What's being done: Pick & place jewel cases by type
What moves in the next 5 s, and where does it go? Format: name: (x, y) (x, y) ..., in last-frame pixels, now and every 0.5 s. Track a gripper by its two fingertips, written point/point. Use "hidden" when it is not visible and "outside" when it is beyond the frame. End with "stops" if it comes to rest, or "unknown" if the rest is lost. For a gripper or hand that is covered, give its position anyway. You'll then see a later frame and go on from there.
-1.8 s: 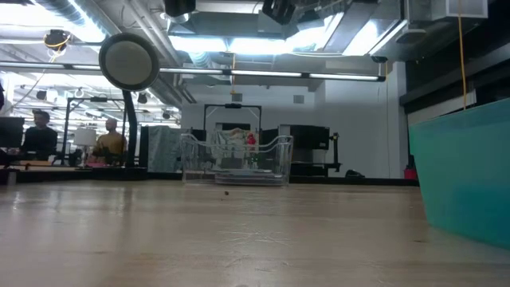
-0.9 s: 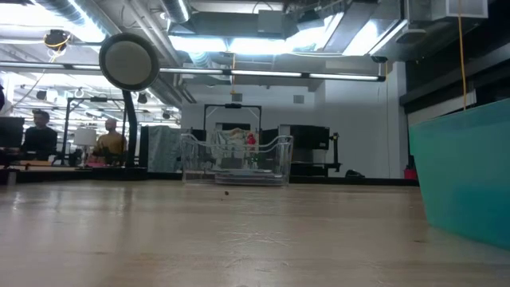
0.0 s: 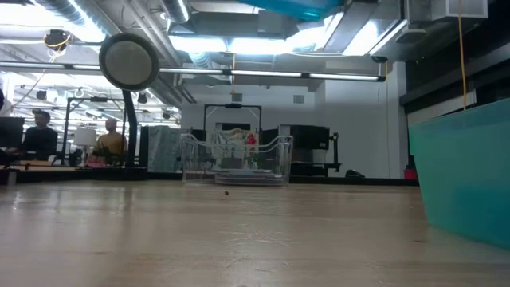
blue translucent jewel case: (293, 5) hidden hidden (483, 43) (483, 73) (490, 94) (498, 107) (504, 117) hidden hidden hidden
robot's right gripper: outside outside outside outside outside outside outside outside outside outside outside/(359, 2)

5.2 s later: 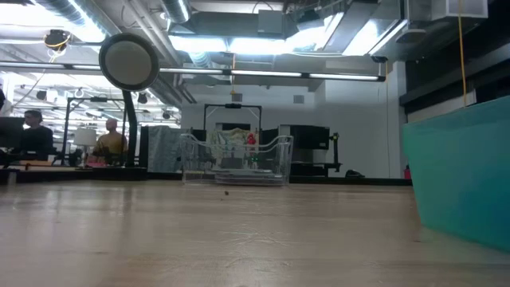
robot's left gripper: outside (137, 17)/(137, 17) (146, 68)/(146, 68) (139, 85)/(139, 85) (140, 89)/(139, 89) stops
robot's right gripper: outside (387, 10)/(387, 10) (396, 49)/(396, 49) (392, 29)/(392, 30) (390, 7)/(390, 7) (390, 15)/(390, 15) (410, 54)/(410, 54) (408, 85)/(407, 85) (408, 89)/(404, 91) stops

